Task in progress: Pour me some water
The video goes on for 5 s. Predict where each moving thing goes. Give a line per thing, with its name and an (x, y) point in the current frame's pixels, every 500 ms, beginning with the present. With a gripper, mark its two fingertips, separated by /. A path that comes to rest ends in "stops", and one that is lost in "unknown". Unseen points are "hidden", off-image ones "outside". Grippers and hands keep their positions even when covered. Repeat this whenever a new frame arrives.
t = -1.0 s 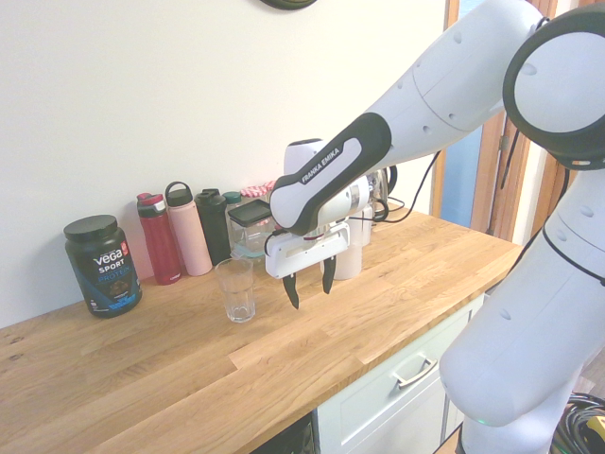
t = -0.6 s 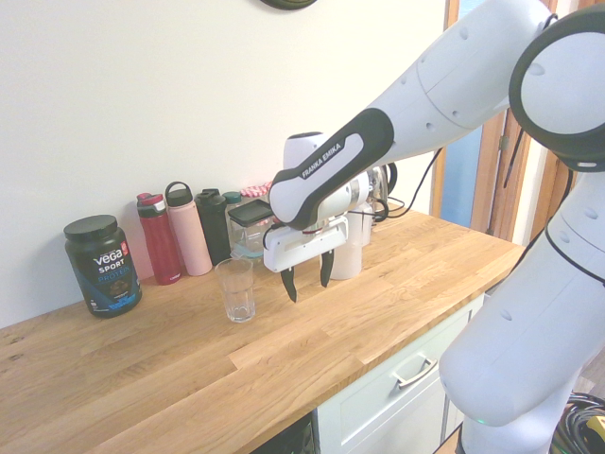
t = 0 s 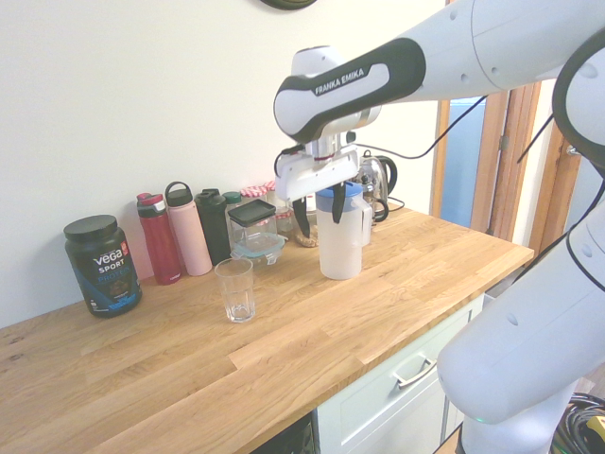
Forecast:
translucent pitcher with blue lid: (341, 231) (341, 231) (341, 231) (341, 231) (341, 231) (337, 223) (332, 215) (324, 212) (296, 229) (293, 239) (300, 248)
robot gripper: (307, 238)/(337, 223) (347, 206)/(374, 195) (348, 219)/(375, 209) (350, 221)/(372, 211) (352, 223)/(370, 214) (351, 211)/(365, 204) (351, 199)/(361, 193) (345, 191)/(351, 187) (315, 203)/(320, 197) (306, 208)/(310, 202) (307, 218)/(309, 211)

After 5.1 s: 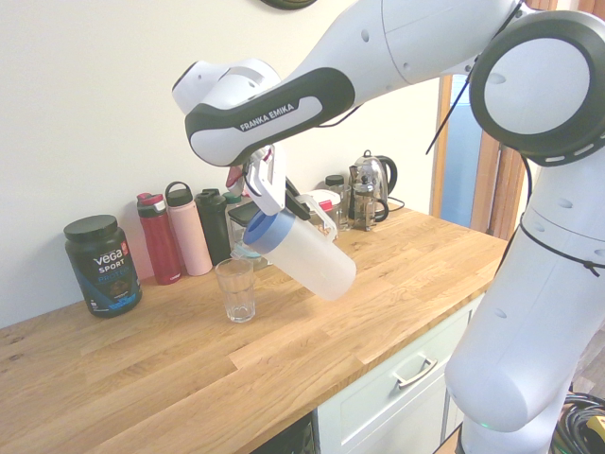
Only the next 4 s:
translucent pitcher with blue lid: (301, 250) (298, 256) (298, 257) (297, 254) (313, 229) (335, 210) (341, 220) (344, 221) (346, 226)
robot gripper: (307, 219)/(309, 213) (300, 227)/(302, 220) (298, 228)/(300, 222) (300, 224)/(302, 218) (326, 199)/(329, 193) (357, 186)/(362, 181) (362, 208)/(367, 205) (365, 211)/(370, 207) (367, 218)/(377, 211)

